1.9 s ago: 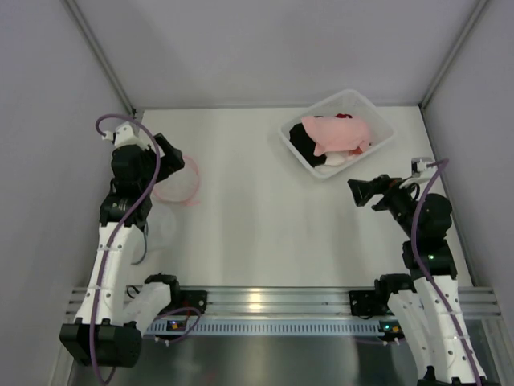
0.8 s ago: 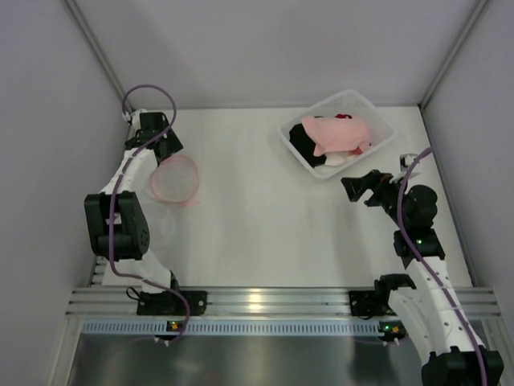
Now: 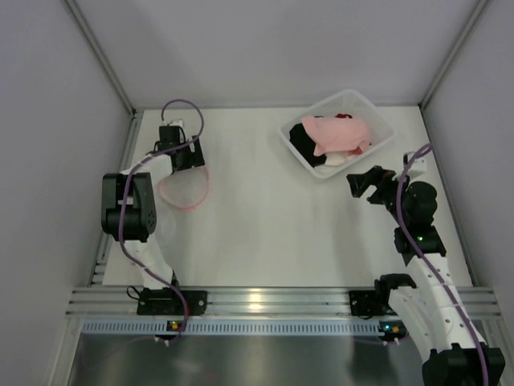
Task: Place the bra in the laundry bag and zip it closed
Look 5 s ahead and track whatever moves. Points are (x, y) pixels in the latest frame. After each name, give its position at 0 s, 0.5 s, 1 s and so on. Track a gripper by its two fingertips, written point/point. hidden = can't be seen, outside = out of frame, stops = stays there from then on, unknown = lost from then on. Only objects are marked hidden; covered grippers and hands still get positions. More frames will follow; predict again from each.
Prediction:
pink-trimmed mesh laundry bag: (183, 186) (237, 197) (290, 209) (286, 217) (285, 219) (286, 220) (286, 220) (277, 203) (264, 199) (250, 198) (246, 197)
robot's left gripper: (181, 165)/(203, 161) (256, 192)/(275, 199) (280, 225)/(298, 237) (276, 200)/(301, 213) (256, 200)/(278, 207) (267, 215)/(278, 218) (277, 216)/(277, 216) (270, 194)/(270, 194) (247, 199)/(247, 199) (229, 194)/(229, 194) (227, 195)/(227, 195)
robot's right gripper: (349, 175)/(372, 178) (358, 180)/(382, 188) (363, 182)/(387, 191) (363, 186)/(387, 195) (354, 188)/(377, 196) (320, 212)/(338, 214) (302, 223)/(322, 225) (299, 219)/(313, 221) (282, 202)/(298, 203) (280, 199)/(289, 200) (266, 206)/(274, 206)

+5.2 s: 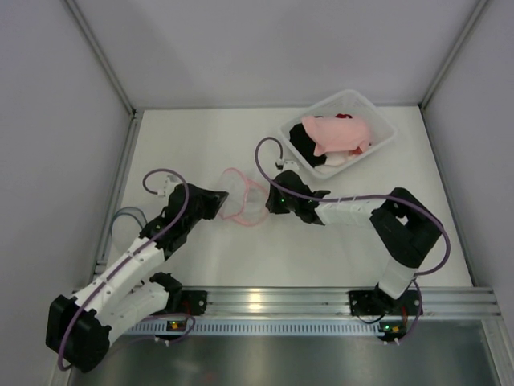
pink-trimmed mesh laundry bag: (245, 197) (256, 196) (271, 212) (280, 220) (285, 223) (284, 222) (281, 221) (281, 219) (281, 216) (281, 211) (276, 200)
robot's left gripper: (226, 193)/(226, 193) (224, 192)/(224, 188) (209, 188)/(224, 174) (250, 204)/(272, 209) (264, 212)/(287, 220) (264, 235)/(286, 249) (269, 243)/(284, 252) (268, 239)/(269, 239) (259, 240)/(278, 252) (270, 240)/(270, 240) (245, 197)/(246, 197)
robot's right gripper: (267, 204)/(269, 204) (287, 202)/(287, 202) (302, 218)/(302, 218) (297, 196)/(297, 196) (300, 198)/(300, 198) (303, 200)/(303, 200) (305, 203)/(305, 203) (307, 201)/(307, 201) (308, 203)/(308, 203) (310, 205)/(310, 205) (316, 215)/(316, 215)

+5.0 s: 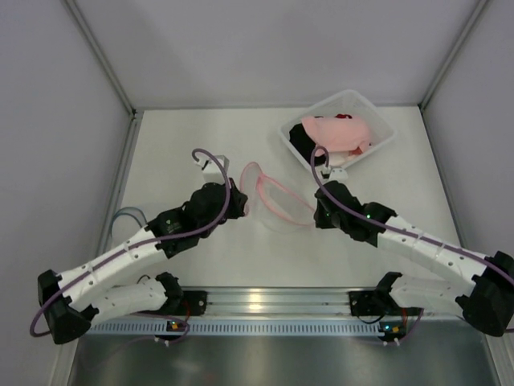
pink-trimmed mesh laundry bag: (276, 199) (275, 213) (279, 215) (279, 215) (278, 212) (281, 206) (288, 192) (278, 194) (272, 198) stops
robot's left gripper: (245, 197)/(246, 197) (221, 204)/(244, 196) (246, 203)/(270, 204) (260, 210)/(277, 212) (272, 207)/(276, 207) (275, 192)/(275, 192) (271, 185)/(271, 185) (259, 175)/(259, 175) (255, 186)/(255, 186) stops
robot's right gripper: (316, 215)/(316, 215) (322, 216)/(322, 216) (323, 213)/(323, 213) (322, 210)/(322, 210) (320, 208)/(320, 208) (325, 206)/(325, 206) (323, 178)/(323, 178) (312, 183)/(312, 183) (310, 194)/(310, 194) (302, 178)/(311, 180) (327, 146)/(348, 158)

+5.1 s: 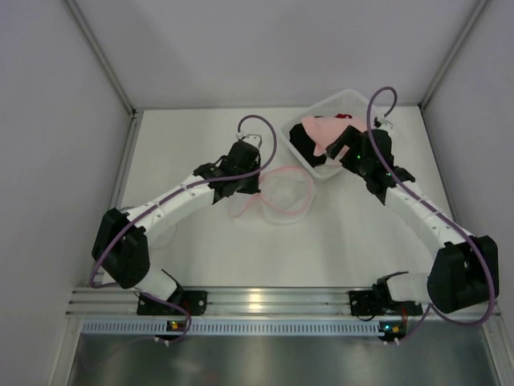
pink-trimmed mesh laundry bag: (274, 195) (272, 196) (271, 196) (271, 196) (269, 197) (265, 197) (253, 199) stops
pink bra: (337, 134) (333, 128) (333, 128) (333, 128) (334, 127) (335, 119) (321, 106) (306, 148) (310, 164) (311, 177) (310, 184)
robot's left gripper: (257, 186)/(257, 186) (255, 188)/(255, 188) (253, 188)/(253, 188) (253, 188)/(253, 188) (250, 188)/(250, 188) (246, 188)/(253, 189) (240, 133)/(270, 140) (260, 123)/(282, 130) (287, 131)/(302, 136) (293, 137)/(307, 142) (278, 144)/(290, 153)
robot's right gripper: (328, 147)/(348, 160) (328, 141)/(342, 155) (339, 122)/(353, 139) (343, 123)/(353, 143) (343, 122)/(349, 137) (352, 103)/(352, 103) (327, 80)/(327, 80) (315, 128)/(315, 128) (313, 147)/(313, 147) (314, 151)/(314, 151) (314, 162)/(314, 162)

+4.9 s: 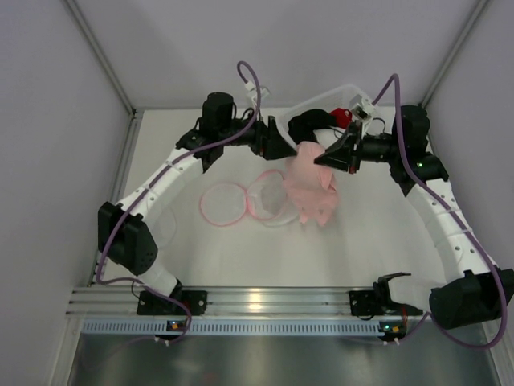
pink bra: (311, 183) (308, 187) (310, 193) (304, 183) (295, 184) (296, 186) (295, 182) (302, 172) (300, 185) (304, 179) (297, 173)
robot's left gripper: (284, 143)/(296, 152) (275, 151)/(283, 167) (295, 170)/(295, 171) (294, 158)/(294, 158) (283, 168)/(283, 168) (284, 170)/(284, 170) (281, 172)/(281, 172) (263, 150)/(279, 171) (277, 140)/(288, 164) (291, 146)/(304, 167) (301, 167)/(302, 167)
robot's right gripper: (314, 160)/(314, 160) (313, 166)/(313, 166) (312, 164)/(312, 164) (313, 162)/(313, 162) (312, 158)/(313, 157) (308, 154)/(312, 149) (307, 149)/(307, 149) stops

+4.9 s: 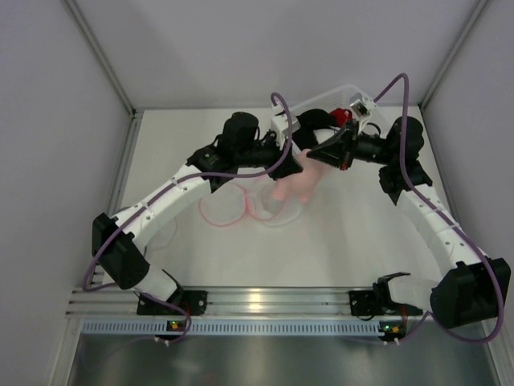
pink-trimmed mesh laundry bag: (253, 199) (253, 199) (253, 199) (253, 199) (253, 199) (253, 199) (253, 199) (253, 199) (254, 200) (257, 207) (268, 217)
pink bra: (300, 176) (286, 159) (267, 152) (245, 155) (232, 163) (238, 181) (244, 184) (252, 185) (261, 191) (270, 202) (281, 206)
robot's left gripper: (301, 166)/(302, 169) (290, 148)/(290, 148) (267, 135)/(268, 135) (242, 148)/(242, 148) (233, 157)/(234, 157) (236, 170)/(237, 170) (240, 171)/(240, 171) (245, 176)/(245, 176) (260, 182)/(260, 182) (274, 195)/(274, 195) (281, 190)/(281, 190)
robot's right gripper: (306, 154)/(306, 154) (305, 147)/(318, 140) (307, 154)/(323, 153) (278, 169)/(297, 164) (274, 179)/(291, 175) (278, 185)/(289, 182) (282, 179)/(282, 179) (279, 174)/(279, 174) (275, 173)/(275, 173) (275, 175)/(275, 175) (278, 184)/(278, 184)

